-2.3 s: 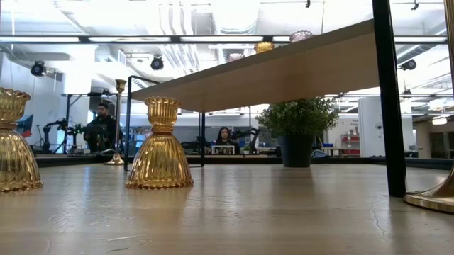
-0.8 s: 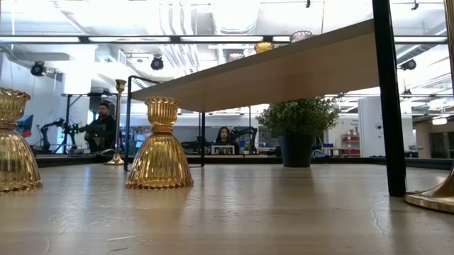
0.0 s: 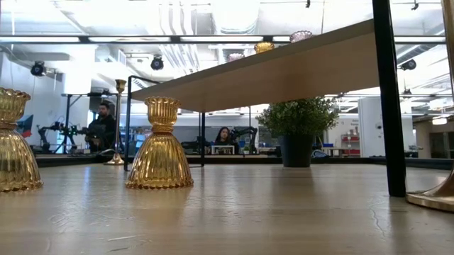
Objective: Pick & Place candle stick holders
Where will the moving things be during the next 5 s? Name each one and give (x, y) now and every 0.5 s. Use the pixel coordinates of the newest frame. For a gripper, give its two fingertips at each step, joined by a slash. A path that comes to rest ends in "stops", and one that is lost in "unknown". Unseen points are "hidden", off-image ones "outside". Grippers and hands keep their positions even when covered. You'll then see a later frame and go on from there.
tall brass candlestick: (451, 130) hidden hidden hidden hidden (344, 11) stops

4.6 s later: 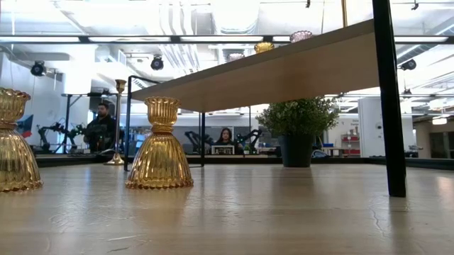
robot's left gripper: outside outside outside outside outside outside outside outside (112, 5)/(121, 7) (114, 22)/(124, 25) (110, 39)/(120, 41)
robot's right gripper: outside outside outside (387, 1)/(387, 1) (384, 11)/(384, 11) (377, 15)/(377, 15) (371, 46)/(371, 46) (371, 65)/(371, 65) (370, 69)/(370, 69) stops

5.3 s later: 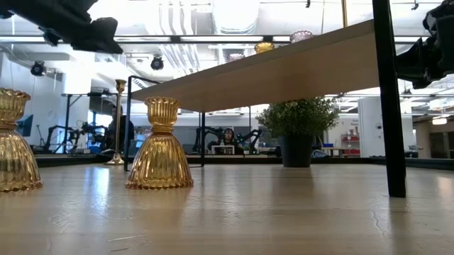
tall brass candlestick: (118, 124) (118, 124) (118, 124) (118, 124) (118, 124) (116, 123) (138, 61) (164, 23) (174, 23) (179, 32) (184, 40)
robot's left gripper: (110, 46)/(119, 47) (105, 72)/(114, 72) (104, 78)/(114, 81) (110, 98)/(119, 99) (117, 102)/(126, 105) (124, 104)/(125, 104) (141, 45)/(141, 46) outside outside (189, 5)/(189, 4) (193, 21)/(193, 20)

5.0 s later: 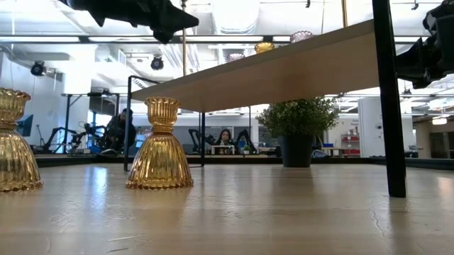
robot's left gripper: (193, 21)/(193, 20) (194, 27)/(194, 26) (194, 27)/(194, 26) (193, 34)/(193, 29) (184, 45)/(184, 37) (152, 38)/(151, 30) (121, 44)/(119, 34) (104, 35)/(104, 26) (83, 65)/(75, 55) (57, 67)/(37, 49) (26, 73)/outside

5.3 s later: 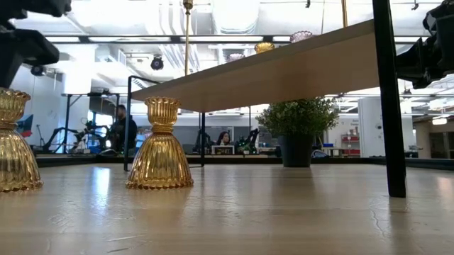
ribbed amber glass candle holder: (8, 142) (8, 142) (11, 142) (23, 141) (35, 141) (40, 142) (43, 139) (50, 125) (77, 74) (135, 13) (196, 18)
robot's left gripper: outside outside (13, 143)/outside (43, 137)/outside (68, 120)/(27, 103) (78, 118)/(38, 99) (74, 128)/(34, 113) (74, 121)/(52, 113) (91, 68)/(70, 52) outside (236, 1)/outside

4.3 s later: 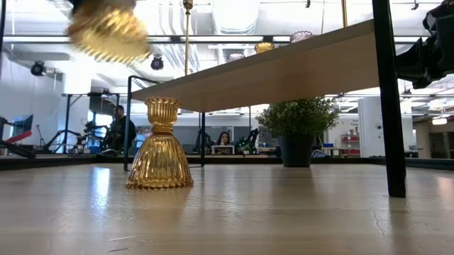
ribbed amber glass candle holder: (111, 11) (171, 16) (232, 22) (268, 32) (268, 37) (267, 35) (266, 34) (268, 39) (269, 42) stops
robot's left gripper: (134, 0)/outside outside (261, 3)/outside (268, 26)/(272, 19) (268, 35)/(273, 28) (267, 37)/(272, 28) (265, 40)/(269, 31) (267, 39)/(272, 31) (268, 42)/(273, 35) stops

